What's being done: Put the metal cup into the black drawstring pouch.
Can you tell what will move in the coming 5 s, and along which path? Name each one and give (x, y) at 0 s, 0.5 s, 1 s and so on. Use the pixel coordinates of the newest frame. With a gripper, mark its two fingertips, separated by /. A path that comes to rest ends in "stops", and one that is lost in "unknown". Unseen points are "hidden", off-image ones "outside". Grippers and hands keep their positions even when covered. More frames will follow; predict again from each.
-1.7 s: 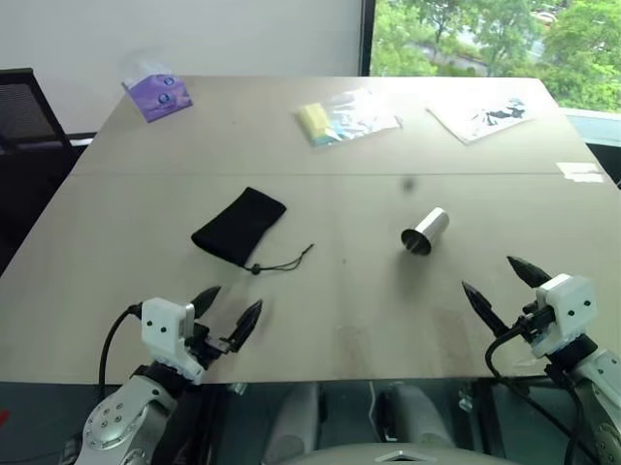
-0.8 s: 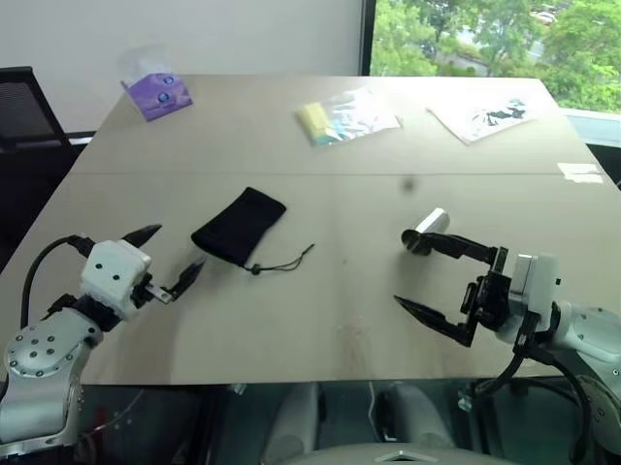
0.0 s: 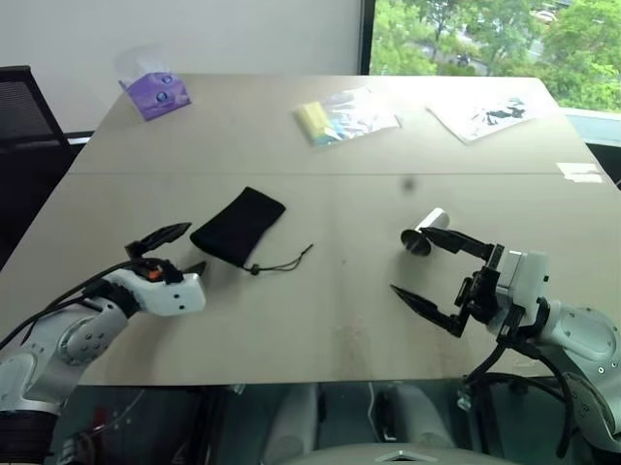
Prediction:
black drawstring pouch: (240, 227) (240, 227) (238, 227) (267, 229) (294, 231) (305, 231) (309, 230) (324, 227) (352, 225) (369, 222) (374, 218)
metal cup: (425, 232) (425, 232) (425, 232) (425, 232) (424, 231) (428, 229) (438, 226) (437, 222) (414, 225) (405, 235) (402, 256)
left gripper: (192, 223)/(207, 261) (210, 213)/(218, 256) (226, 222)/(227, 243) (258, 237)/(260, 244) (291, 240)/(293, 245) (307, 235)/(309, 239) (315, 232)/(317, 237) (335, 226)/(336, 230) (366, 220)/(367, 224) (386, 215)/(386, 220) (388, 220)/(388, 225)
right gripper: (419, 229)/(390, 285) (420, 229)/(391, 284) (422, 229)/(392, 283) (438, 228)/(406, 275) (448, 225)/(415, 261) (449, 222)/(420, 244) (454, 224)/(437, 235) (449, 227)/(443, 233) (430, 227)/(424, 234) (423, 236)/(416, 243) (420, 254)/(414, 261)

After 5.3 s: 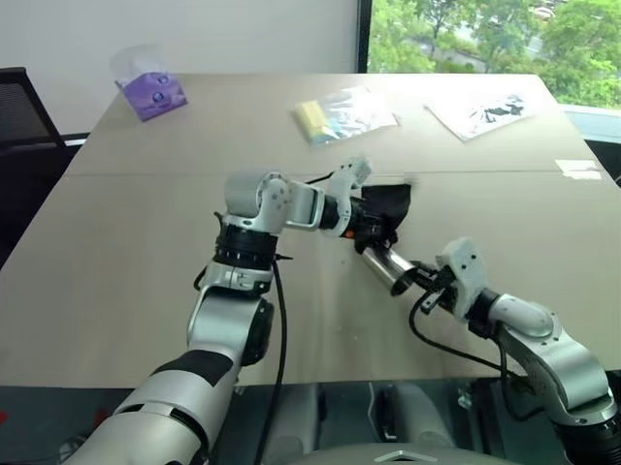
black drawstring pouch: (381, 214) (370, 219) (358, 223) (350, 223) (343, 217) (337, 215) (343, 213) (343, 205) (346, 188) (349, 171) (353, 167)
metal cup: (389, 269) (391, 263) (393, 257) (392, 254) (394, 251) (376, 250) (361, 251) (356, 238) hidden hidden hidden
left gripper: (390, 230)/(390, 234) (384, 230)/(384, 235) (379, 231)/(379, 236) (372, 229)/(372, 234) (360, 222)/(360, 227) (351, 224)/(351, 228) (362, 231)/(361, 235) (371, 226)/(371, 231) (378, 207)/(377, 213) (384, 189)/(384, 195) (386, 183)/(386, 188)
right gripper: (408, 264)/(403, 271) (410, 258)/(404, 266) (411, 253)/(406, 261) (410, 251)/(406, 259) (412, 250)/(408, 257) (397, 249)/(393, 256) (380, 246)/(375, 253) (371, 227)/(367, 233) (365, 208)/(361, 214) (359, 189)/(355, 195) (362, 183)/(357, 191)

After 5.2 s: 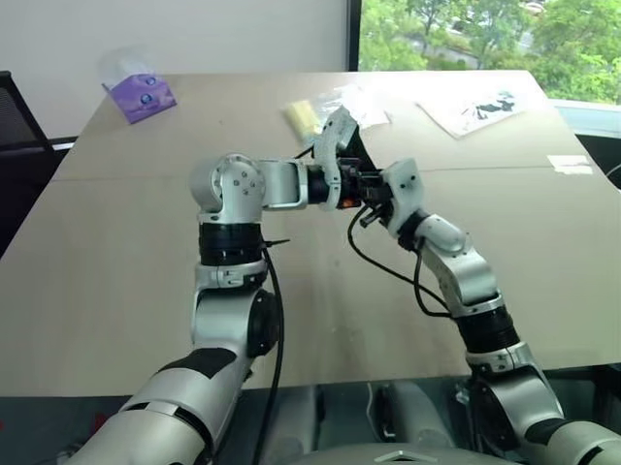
black drawstring pouch: (355, 166) (355, 196) (343, 199) (321, 213) (302, 226) (298, 227) (309, 222) (323, 214) (365, 184) (375, 187) (367, 201)
metal cup: hidden (357, 213) (353, 206) (333, 224) (310, 247) (303, 252) (313, 245) (326, 235) (364, 193) (372, 191) (368, 201)
left gripper: (387, 180)/(387, 186) (380, 192)/(380, 197) (362, 187)/(362, 192) (330, 208)/(329, 213) (301, 239)/(300, 244) (293, 244)/(292, 249) (305, 229)/(304, 234) (323, 209)/(323, 215) (350, 159)/(357, 167) (358, 122)/(370, 129) (384, 104)/(396, 117)
right gripper: (363, 181)/(358, 189) (385, 180)/(363, 212) (419, 185)/(387, 219) (399, 196)/(369, 229) (364, 212)/(340, 246) (347, 238)/(328, 275) (349, 233)/(337, 261) (361, 205)/(358, 214) (394, 84)/(392, 91) (404, 48)/(402, 55) (391, 60)/(389, 68)

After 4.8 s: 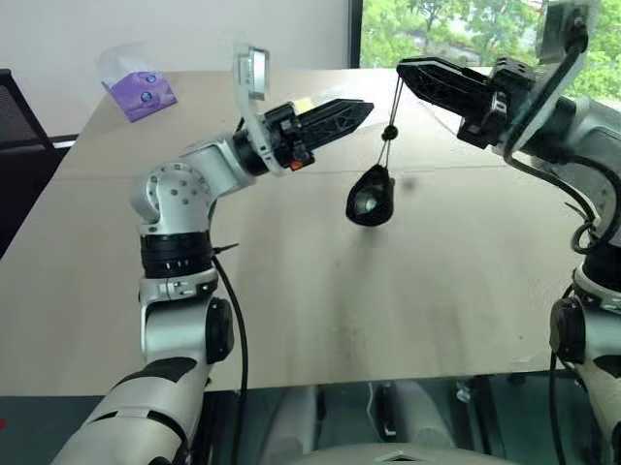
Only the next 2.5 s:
black drawstring pouch: (371, 197) (361, 207) (357, 217) (358, 219) (351, 213) (344, 206)
left gripper: (364, 101)/(374, 106) (415, 109)/(429, 134) (414, 153)/(417, 158) (364, 190)/(372, 195) (321, 192)/(335, 198) (278, 194)/(297, 201)
right gripper: (399, 62)/(397, 69) (380, 57)/(376, 66) (400, 23)/(397, 31) outside outside (446, 212)/(413, 241)

